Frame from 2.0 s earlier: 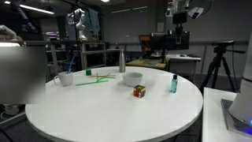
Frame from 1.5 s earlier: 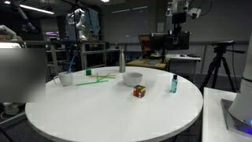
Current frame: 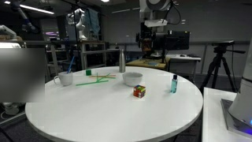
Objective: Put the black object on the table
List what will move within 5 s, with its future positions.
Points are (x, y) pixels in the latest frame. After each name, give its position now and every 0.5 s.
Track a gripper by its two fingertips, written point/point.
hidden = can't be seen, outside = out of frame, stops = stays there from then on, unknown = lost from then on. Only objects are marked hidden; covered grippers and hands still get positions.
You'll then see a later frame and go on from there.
gripper: (150, 47)/(140, 49) (141, 53)/(131, 54) (138, 59)/(128, 59) (140, 64)/(130, 65) (141, 69)/(131, 70) stops

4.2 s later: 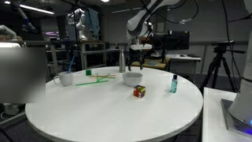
gripper: (141, 70)/(131, 71) (142, 70)/(131, 71) (141, 70)/(131, 71) (137, 71)/(126, 72) (135, 72)/(125, 73) (136, 71)/(126, 73) (138, 73)/(127, 75) (140, 76)/(130, 78) (139, 78)/(130, 81) (139, 79)/(129, 82) (138, 81)/(131, 83)

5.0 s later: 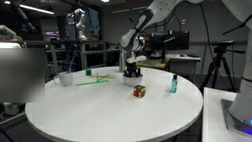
small black object: hidden hidden (133, 77) (131, 73) (130, 69) (127, 67) (122, 71) (116, 75) (114, 78) (114, 80) (115, 83)
gripper: (138, 81)/(131, 83) (137, 81)/(132, 83) (136, 77)/(131, 78) (136, 72)/(131, 73) (135, 67)/(130, 68) (130, 66)/(125, 67) (123, 69)/(118, 70) (118, 75)/(113, 77) (116, 77)/(112, 79) (116, 78)/(112, 80) (119, 82)/(115, 84)

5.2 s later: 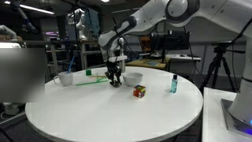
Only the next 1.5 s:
gripper: (119, 83)/(115, 85) (119, 82)/(113, 85) (119, 78)/(111, 82) (121, 64)/(112, 66)

